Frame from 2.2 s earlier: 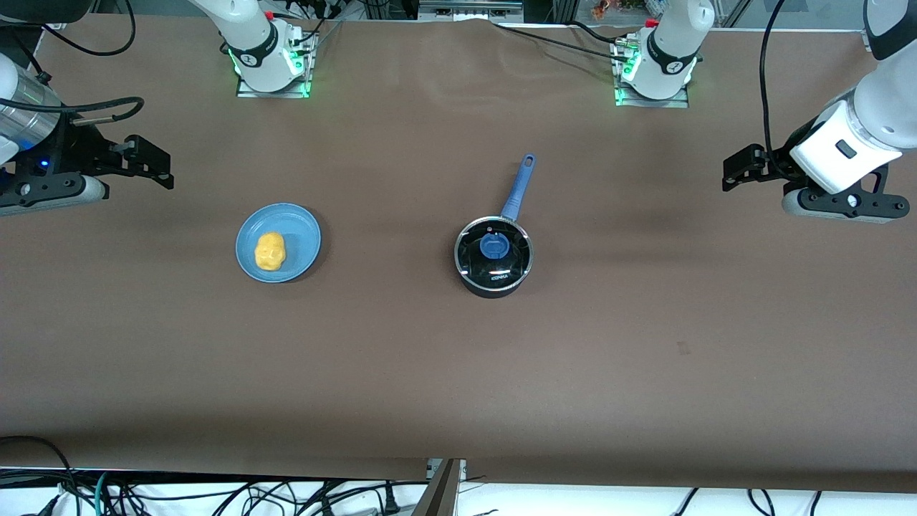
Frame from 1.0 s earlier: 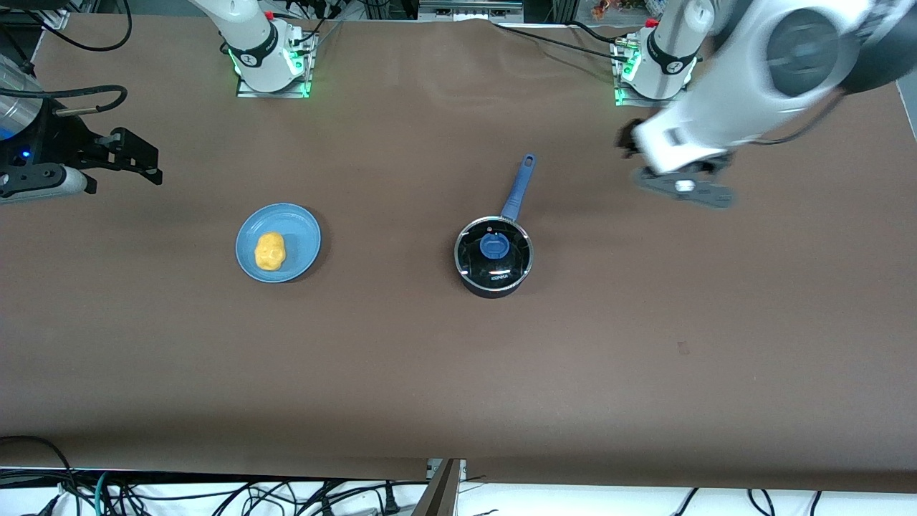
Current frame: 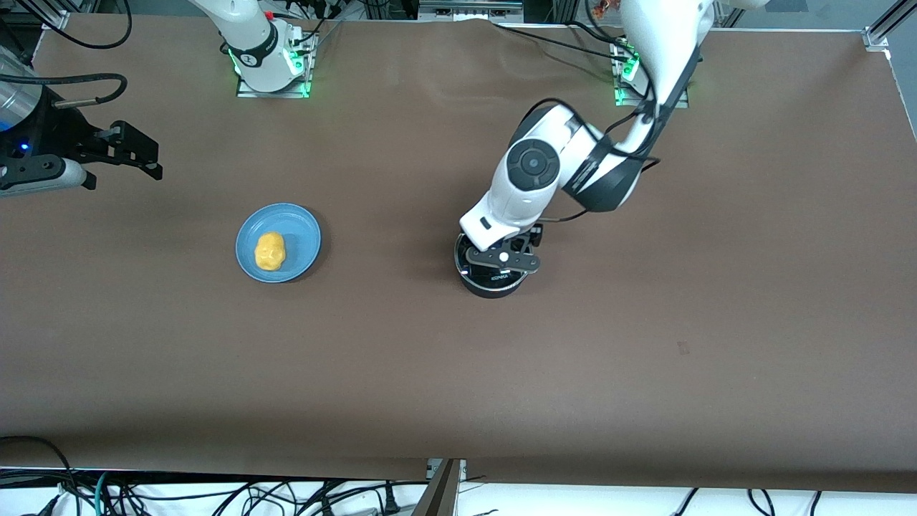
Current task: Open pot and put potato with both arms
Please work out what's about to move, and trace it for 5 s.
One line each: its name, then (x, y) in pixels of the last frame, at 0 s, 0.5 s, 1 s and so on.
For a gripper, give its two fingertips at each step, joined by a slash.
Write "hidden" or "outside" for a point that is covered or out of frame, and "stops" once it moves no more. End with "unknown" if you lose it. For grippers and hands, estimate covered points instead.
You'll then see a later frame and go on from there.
glass lid with blue knob: (493, 252) (493, 252) (493, 252) (493, 252) (496, 248) (541, 247) (618, 257) (678, 272) (699, 277) stops
robot's left gripper: (475, 237)/(516, 244) (467, 242)/(507, 249) (471, 239)/(510, 247) (474, 239)/(507, 245) (479, 239)/(507, 245) (517, 211)/(548, 215) (633, 250)/(666, 254) (672, 265)/(704, 270) (697, 266)/(725, 272) (694, 261)/(722, 267) (693, 258)/(735, 268)
robot's right gripper: (98, 183)/(158, 175) (97, 183)/(157, 174) (98, 184)/(158, 176) (96, 191)/(153, 185) (101, 197)/(157, 191) (142, 220)/(191, 216) (196, 233)/(239, 228) (229, 245)/(268, 239) (243, 254)/(280, 249) (253, 254)/(283, 250) (266, 248)/(294, 244)

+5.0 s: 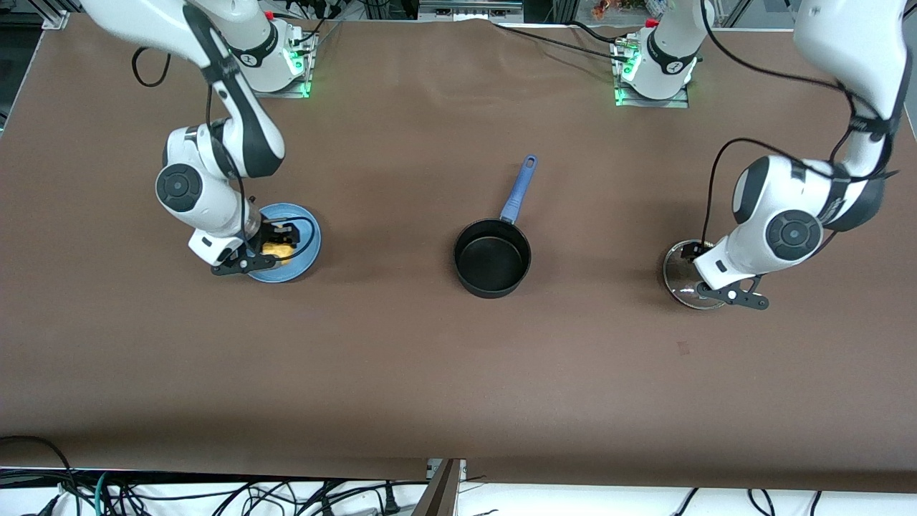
yellow potato: (277, 247) (349, 225) (437, 234) (480, 249) (489, 256) (491, 258) stops
robot's left gripper: (692, 258)/(735, 268) (719, 220)/(774, 232) (768, 192)/(830, 199) (756, 183)/(812, 188) (750, 186)/(808, 191) (751, 183)/(810, 187) stops
robot's right gripper: (265, 248)/(293, 244) (330, 224)/(362, 223) (427, 227)/(457, 230) (479, 242)/(508, 246) (473, 252)/(502, 255) (477, 250)/(505, 253) (472, 248)/(510, 252) (467, 252)/(508, 256) (406, 252)/(452, 261) (258, 205)/(312, 210) (101, 153)/(159, 148)

